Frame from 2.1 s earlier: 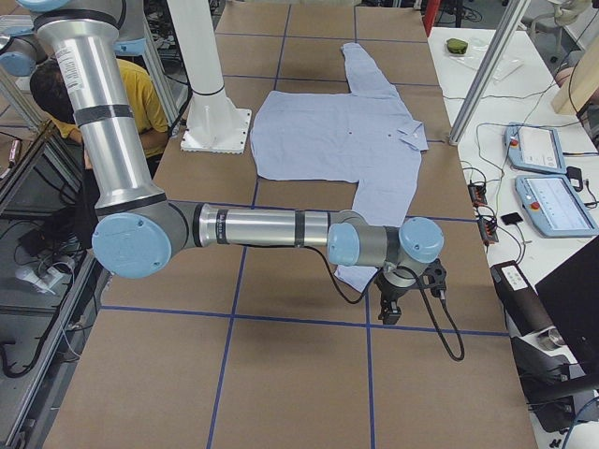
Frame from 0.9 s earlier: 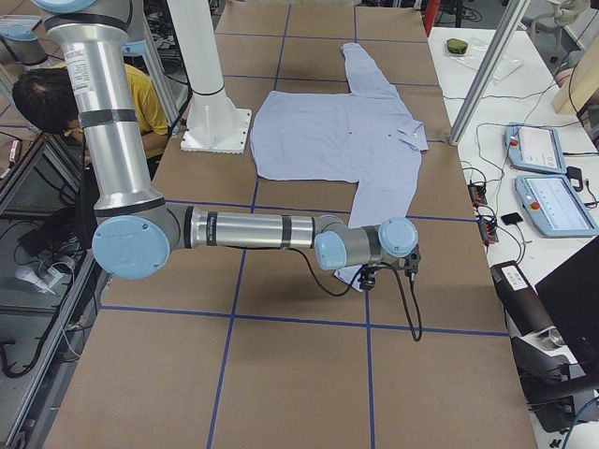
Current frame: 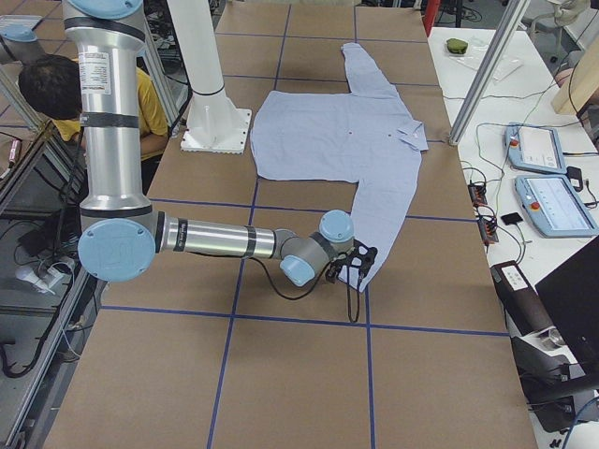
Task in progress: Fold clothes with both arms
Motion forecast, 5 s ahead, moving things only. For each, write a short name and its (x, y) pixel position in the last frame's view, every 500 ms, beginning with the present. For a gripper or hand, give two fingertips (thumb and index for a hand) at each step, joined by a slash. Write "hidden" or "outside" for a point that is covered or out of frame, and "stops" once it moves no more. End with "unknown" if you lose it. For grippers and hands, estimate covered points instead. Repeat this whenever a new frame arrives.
light blue shirt: (346, 145) (346, 145) (346, 145) (346, 144) (345, 143) (343, 139) (341, 136) stops
green-handled reacher stick: hidden hidden hidden hidden (109, 185) (113, 184) (114, 187) (108, 201) (102, 215) stops
hand on the left: outside outside outside outside (83, 152)/(93, 159) (87, 151)/(97, 157) (87, 153)/(96, 159) (79, 163)/(88, 170) (71, 172)/(80, 180) (72, 176)/(81, 183) (73, 179)/(83, 186)
hand on the right: outside outside outside outside (84, 148)/(77, 157) (88, 146)/(80, 156) (88, 148)/(78, 157) (77, 159)/(69, 163) (67, 169)/(60, 170) (70, 173)/(63, 176) (73, 177)/(65, 182)
robot's right gripper: (347, 255)/(336, 276) (344, 261)/(334, 280) (345, 263)/(336, 280) (344, 264)/(344, 265) (365, 222)/(364, 223) (380, 161)/(380, 161) (379, 116)/(379, 117) (372, 103)/(371, 103) (368, 101)/(368, 101) (370, 97)/(370, 97) (369, 93)/(369, 94)

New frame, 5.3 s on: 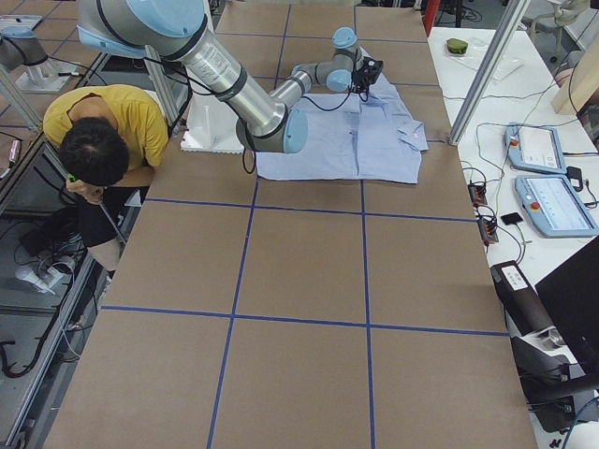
robot's left gripper: outside outside (355, 3)/(352, 10) (347, 29)/(348, 35) (343, 38)/(344, 43) (344, 42)/(345, 45) (345, 44)/(346, 48) (345, 45)/(345, 48) (344, 45)/(344, 48) (347, 46)/(347, 46) (368, 57)/(368, 57)
robot's right gripper: (367, 92)/(366, 92) (368, 85)/(362, 96) (370, 83)/(360, 101) (371, 99)/(361, 118) (371, 102)/(360, 120) (371, 104)/(360, 123) (371, 104)/(360, 123) (372, 104)/(360, 122) (371, 102)/(360, 121) (372, 98)/(361, 117) (383, 109)/(372, 129)

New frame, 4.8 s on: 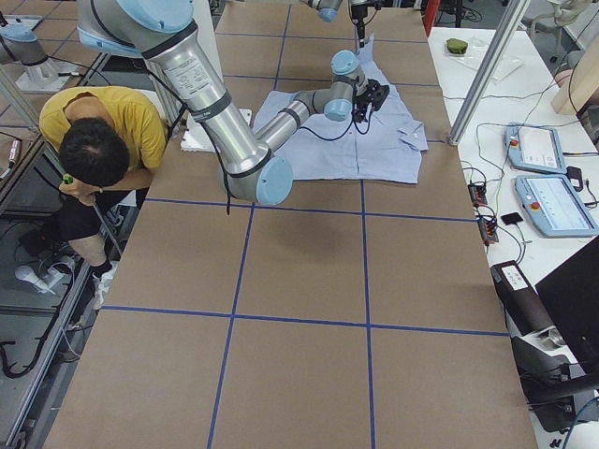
green-handled reacher stick: (100, 215) (101, 214) (103, 213) (102, 213) (101, 214) (101, 213) (106, 203) (111, 192) (118, 181) (122, 181) (124, 183)
hand on the left: (67, 181)/(78, 188) (69, 179)/(80, 185) (71, 176)/(82, 182) (71, 177)/(81, 183) (70, 179)/(80, 186) (71, 178)/(80, 186) (79, 164)/(89, 171) (88, 150)/(98, 157) (98, 144)/(108, 151) (102, 144)/(112, 152) (104, 147)/(114, 154)
hand on the right: (68, 179)/(60, 187) (71, 176)/(63, 183) (73, 174)/(66, 180) (73, 174)/(66, 181) (71, 175)/(64, 184) (72, 174)/(63, 185) (80, 160)/(71, 170) (89, 146)/(80, 156) (100, 141)/(92, 151) (104, 141)/(96, 152) (106, 143)/(98, 155)
robot's left gripper: (362, 49)/(362, 49) (372, 79)/(372, 79) (371, 113)/(371, 113) (358, 130)/(358, 130) (353, 136)/(353, 136) (352, 128)/(353, 129) (344, 95)/(344, 95) (349, 72)/(349, 73) stops
robot's right gripper: (378, 102)/(366, 121) (396, 129)/(384, 151) (404, 168)/(394, 192) (404, 173)/(395, 198) (406, 176)/(396, 201) (404, 173)/(393, 197) (357, 145)/(343, 162) (302, 142)/(288, 156) (275, 160)/(261, 172) (270, 165)/(255, 177) (267, 169)/(255, 178)

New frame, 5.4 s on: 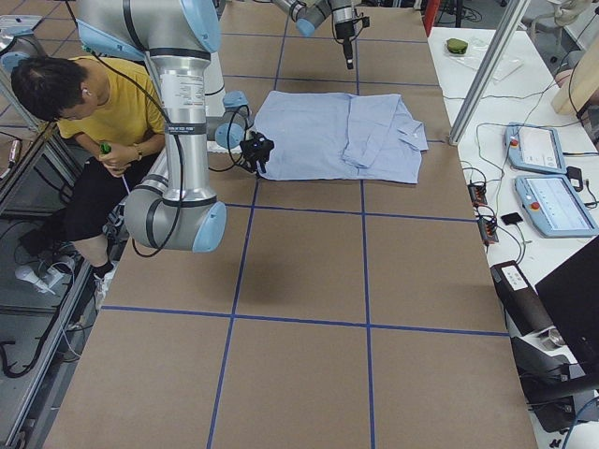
light blue shirt: (337, 137) (337, 137) (337, 137) (337, 137) (337, 137) (337, 137) (337, 137) (338, 136) (344, 135) (349, 134) (355, 133)
hand on the right: (108, 145)/(99, 157) (108, 143)/(99, 156) (107, 142)/(99, 154) (107, 141)/(98, 154) (106, 141)/(97, 153) (105, 141)/(96, 152) (105, 141)/(96, 152) (106, 140)/(96, 150) stops
robot's left gripper: (350, 69)/(350, 70) (340, 72)/(342, 74) (306, 78)/(309, 82) (283, 90)/(287, 95) (277, 92)/(281, 97) (275, 91)/(279, 96) (273, 93)/(276, 97) (273, 92)/(273, 92) (271, 80)/(271, 80) (278, 69)/(278, 69) (323, 64)/(324, 64)
robot's right gripper: (264, 173)/(259, 177) (261, 171)/(261, 171) (261, 169)/(261, 169) (262, 169)/(262, 169) (262, 169)/(262, 169) (262, 168)/(262, 168) (262, 168)/(262, 168) (262, 168)/(262, 168) (263, 160)/(262, 160) (277, 150)/(276, 150) (315, 140)/(315, 141)

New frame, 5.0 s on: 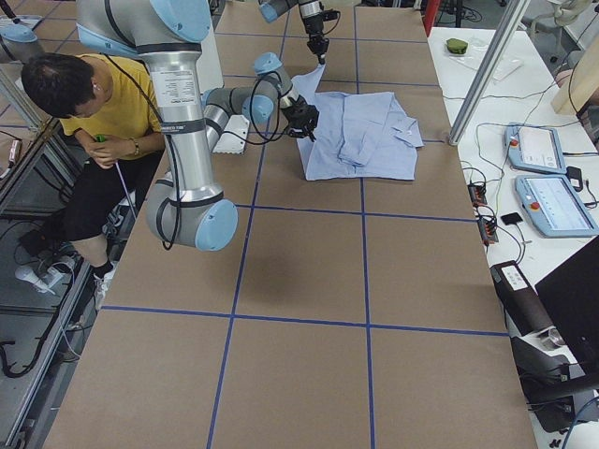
light blue shirt: (355, 133) (369, 130) (372, 130) (373, 131) stops
hand on the left: (100, 141)/(109, 149) (100, 140)/(110, 148) (101, 140)/(110, 147) (101, 140)/(110, 147) (101, 139)/(111, 147) (104, 142)/(114, 149) (110, 147)/(119, 155) (115, 149)/(124, 156) (112, 148)/(121, 155) (113, 157)/(120, 166) (125, 178)/(127, 190)
hand on the right: (101, 138)/(92, 148) (102, 138)/(92, 147) (102, 137)/(92, 147) (102, 137)/(92, 146) (103, 137)/(93, 146) (106, 139)/(97, 148) (112, 144)/(103, 152) (117, 144)/(109, 152) (114, 144)/(105, 151) (108, 142)/(100, 149) (105, 139)/(96, 147)
robot's left gripper: (321, 65)/(322, 65) (349, 49)/(349, 49) (364, 61)/(364, 61) (381, 74)/(381, 74) (388, 82)/(388, 82) (391, 86)/(391, 86) (392, 85)/(393, 86) (388, 80)/(399, 80) (383, 74)/(395, 73) stops
robot's right gripper: (313, 141)/(313, 141) (352, 135)/(352, 136) (375, 146)/(375, 146) (386, 155)/(386, 155) (390, 166)/(390, 166) (394, 167)/(393, 167) (402, 167)/(399, 169) (407, 147)/(389, 161) (368, 156)/(349, 170) (352, 162)/(334, 175) (346, 165)/(331, 176)

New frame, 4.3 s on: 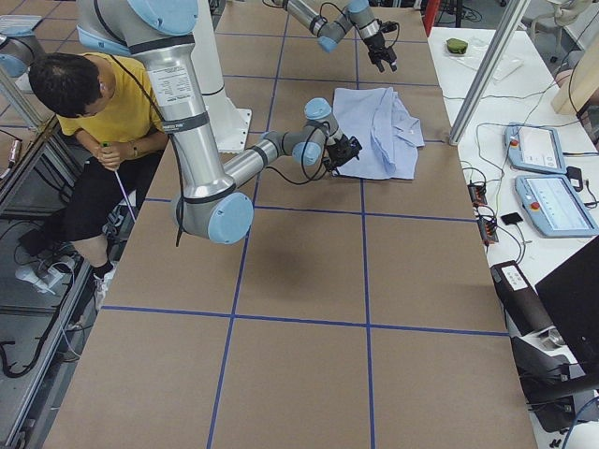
light blue shirt: (375, 134) (375, 134) (375, 134) (371, 137) (350, 142) (319, 149) (298, 153) (298, 153) (298, 153) (299, 152) (301, 150)
hand on the left: (108, 147)/(117, 154) (119, 168)/(124, 179) (131, 190)/(131, 203) (133, 198)/(132, 213) (131, 197)/(130, 211) (128, 192)/(128, 205) (126, 189)/(126, 202) (126, 192)/(126, 204) (127, 196)/(126, 208) stops
robot's left gripper: (383, 72)/(394, 72) (383, 72)/(394, 71) (383, 72)/(394, 71) (383, 72)/(394, 71) (379, 69)/(389, 67) (363, 66)/(371, 63) (337, 71)/(346, 69) (316, 90)/(326, 91) (310, 100)/(318, 102) (312, 104)/(317, 106) (314, 106)/(317, 107)
robot's right gripper: (357, 159)/(339, 172) (348, 164)/(331, 176) (344, 168)/(333, 175) (336, 169)/(336, 170) (301, 156)/(300, 156) (247, 149)/(247, 150) (229, 142)/(221, 147) (275, 129)/(256, 143) (297, 133)/(278, 148) stops

